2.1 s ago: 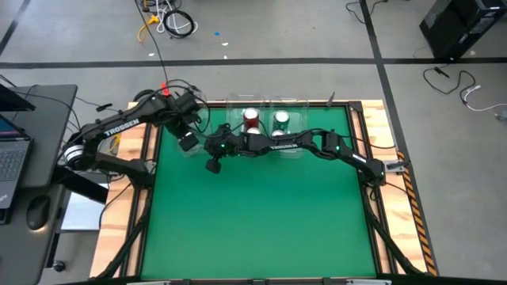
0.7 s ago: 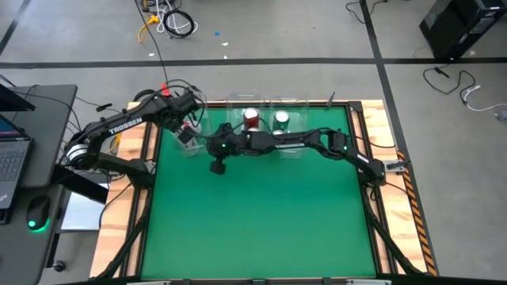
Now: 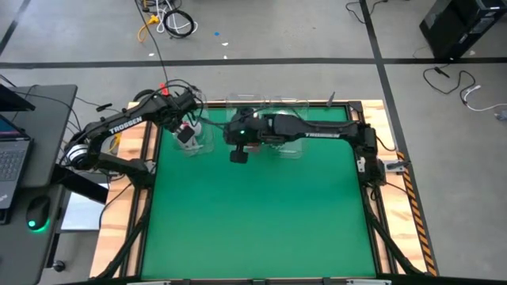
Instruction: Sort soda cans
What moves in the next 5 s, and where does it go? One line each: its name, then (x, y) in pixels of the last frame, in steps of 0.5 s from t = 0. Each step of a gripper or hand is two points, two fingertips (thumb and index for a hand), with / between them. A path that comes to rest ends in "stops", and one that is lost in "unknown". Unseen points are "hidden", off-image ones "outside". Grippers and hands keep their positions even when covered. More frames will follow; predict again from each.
clear plastic bin: (192, 128) (192, 128) (192, 128) (192, 128) (192, 128) (192, 128) (192, 128) (192, 128) (194, 128) (199, 127) (202, 126)
silver soda can: (188, 139) (188, 140) (188, 141) (188, 141) (188, 141) (188, 141) (188, 141) (188, 141) (192, 141) (200, 141) (200, 140)
silver soda can: hidden hidden hidden hidden (199, 126) (199, 126) (199, 126) (199, 126) (202, 125) (206, 124) (210, 124)
human hand: outside outside outside outside outside outside outside outside (173, 283)/(185, 273) (176, 283)/(188, 273) (172, 273)/(180, 256)
robot's left gripper: (173, 124)/(173, 124) (178, 123)/(178, 123) (183, 118)/(183, 118) (188, 116)/(188, 116) (191, 116)/(191, 116) (179, 104)/(179, 104) (171, 100)/(171, 100) (195, 93)/(195, 93) (204, 94)/(204, 94) (206, 96)/(206, 96) (215, 96)/(215, 96)
robot's right gripper: (228, 133)/(228, 133) (265, 97)/(265, 97) (284, 90)/(284, 90) (284, 95)/(284, 95) (284, 95)/(284, 95) (286, 97)/(286, 97) (290, 97)/(290, 97) stops

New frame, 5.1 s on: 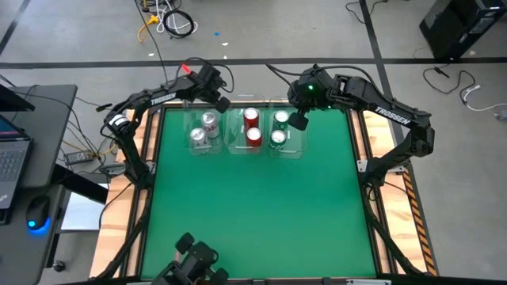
robot's left gripper: (218, 96)/(218, 96) (216, 89)/(216, 89) (209, 93)/(209, 93) (211, 107)/(211, 107) (218, 130)/(218, 130) (211, 140)/(211, 140) (197, 150)/(197, 150) (193, 152)/(193, 152) (193, 144)/(193, 144) (196, 145)/(196, 145) (198, 150)/(198, 150)
robot's right gripper: (290, 101)/(290, 101) (290, 100)/(290, 100) (300, 116)/(300, 116) (301, 133)/(301, 133) (305, 145)/(305, 145) (312, 155)/(312, 155) (317, 151)/(317, 151) (317, 146)/(317, 146) (316, 146)/(316, 146) stops

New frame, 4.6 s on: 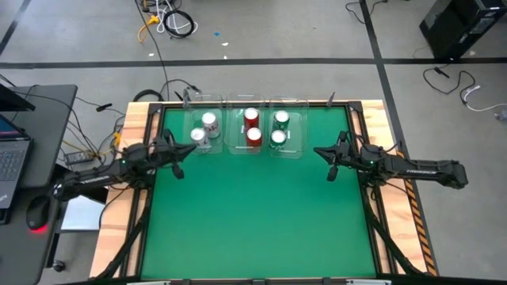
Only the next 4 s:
human hand: outside outside outside outside (0, 252)/(8, 236) (9, 230)/(21, 214) (13, 223)/(26, 207) stops

